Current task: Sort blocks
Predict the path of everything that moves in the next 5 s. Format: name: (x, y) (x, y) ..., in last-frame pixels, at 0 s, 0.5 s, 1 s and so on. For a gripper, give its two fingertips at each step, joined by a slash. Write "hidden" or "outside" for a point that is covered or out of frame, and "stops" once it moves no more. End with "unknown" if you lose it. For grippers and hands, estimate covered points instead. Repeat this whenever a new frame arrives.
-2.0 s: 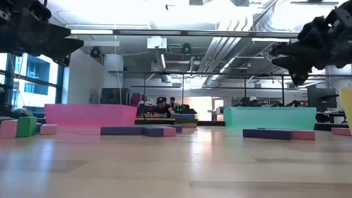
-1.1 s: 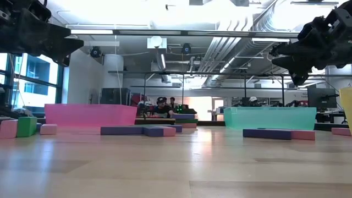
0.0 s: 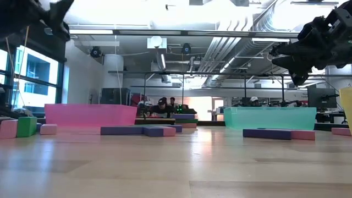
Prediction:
long purple block: (122, 130) (122, 130) (122, 130) (123, 130) (126, 130) (128, 130) (128, 130) (127, 122) (122, 101) (118, 80) hidden
robot's left gripper: outside (100, 18)/(92, 6) (117, 74)/(110, 74) (106, 106)/(103, 109) (107, 127)/(106, 132) (110, 120)/(112, 123) (114, 131)/(115, 133) (117, 133)/(118, 134) (108, 92)/(107, 91) (115, 61)/(117, 61) (96, 91)/(98, 92)

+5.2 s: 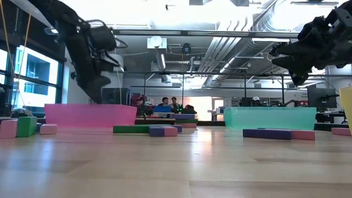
long pink block: (291, 134) (291, 134) (291, 134) (291, 134) (291, 134) (291, 134) (291, 134) (291, 134) (291, 134) (285, 131) (284, 131)
robot's left gripper: (97, 101)/(99, 102) (94, 105)/(99, 109) (114, 79)/(118, 78) (129, 42)/(125, 34) (122, 32)/(114, 22) (123, 37)/(116, 29) stops
robot's right gripper: (277, 54)/(272, 62) (277, 54)/(272, 62) (277, 54)/(272, 62) (277, 54)/(272, 62) (277, 34)/(271, 45) outside outside (275, 73)/(275, 78) (315, 123)/(314, 122) (305, 134)/(304, 135) (302, 142)/(300, 140)

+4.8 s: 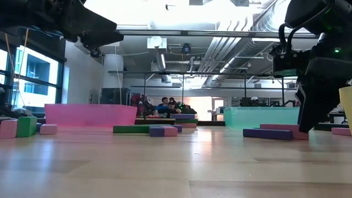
long pink block: (284, 131) (284, 131) (273, 116) (261, 100) hidden hidden hidden hidden hidden hidden hidden
long green block: (275, 133) (275, 133) (275, 133) (275, 133) (275, 133) (275, 133) (275, 133) (275, 133) (275, 133) (275, 133) (270, 101)
robot's right gripper: (300, 133)/(299, 133) (301, 138)/(301, 137) (275, 81)/(276, 81) (268, 95)/(269, 95) (270, 114)/(272, 114) (270, 114)/(276, 112) (251, 84)/(258, 83) (247, 74)/(250, 75) (267, 107)/(269, 103) (275, 140)/(277, 137) (272, 134)/(273, 133)

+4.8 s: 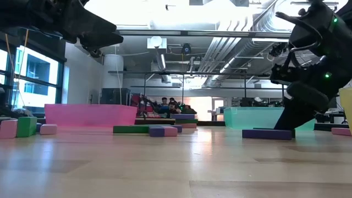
long green block: (274, 133) (264, 54) hidden hidden hidden hidden hidden hidden hidden hidden hidden
robot's left gripper: (122, 38)/(116, 29) (122, 38)/(116, 29) (123, 38)/(116, 28) (124, 30)/(118, 19) (125, 26)/(119, 15) (125, 26)/(119, 15) (116, 16)/(102, 7) (105, 47)/(85, 42) outside outside outside
robot's right gripper: (280, 145)/(282, 143) (248, 71)/(249, 72) outside outside outside outside/(339, 18) (211, 4)/(210, 16) (164, 65)/(167, 69) (162, 74)/(166, 75) (161, 78)/(164, 78) (160, 78)/(164, 79)

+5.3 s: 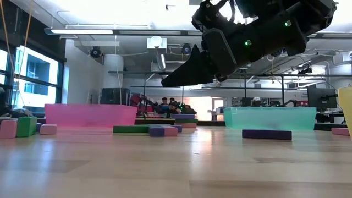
long pink block: hidden hidden hidden hidden hidden hidden hidden hidden (55, 10) (74, 16) (105, 27)
robot's left gripper: outside outside outside outside outside outside outside outside outside (99, 62)/(98, 60) (140, 51)/(139, 49)
robot's right gripper: (163, 84)/(166, 84) (163, 84)/(166, 84) (163, 85)/(166, 85) (163, 85)/(167, 85) (163, 85)/(166, 85) (163, 87)/(167, 86) (164, 87)/(167, 87) (164, 88)/(167, 88) (187, 60)/(187, 61) (186, 26)/(186, 32) (179, 11)/(182, 25)

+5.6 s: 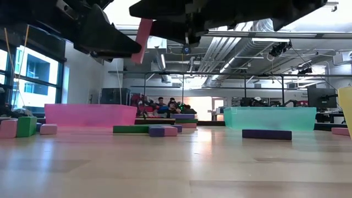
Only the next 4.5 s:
long pink block: (142, 40) (163, 37) (225, 83) hidden hidden hidden hidden hidden hidden hidden
robot's left gripper: (143, 53)/(140, 51) (144, 57)/(142, 52) (140, 62)/(139, 55) (140, 62)/(139, 55) (140, 62)/(139, 55) (143, 40)/(141, 32) outside outside outside outside
robot's right gripper: (132, 13)/(141, 29) (160, 32)/(162, 34) (231, 90)/(233, 89) (247, 117)/(250, 117) (248, 113)/(256, 112) (233, 67)/(240, 66) (194, 30)/(202, 34) (177, 53)/(186, 52) stops

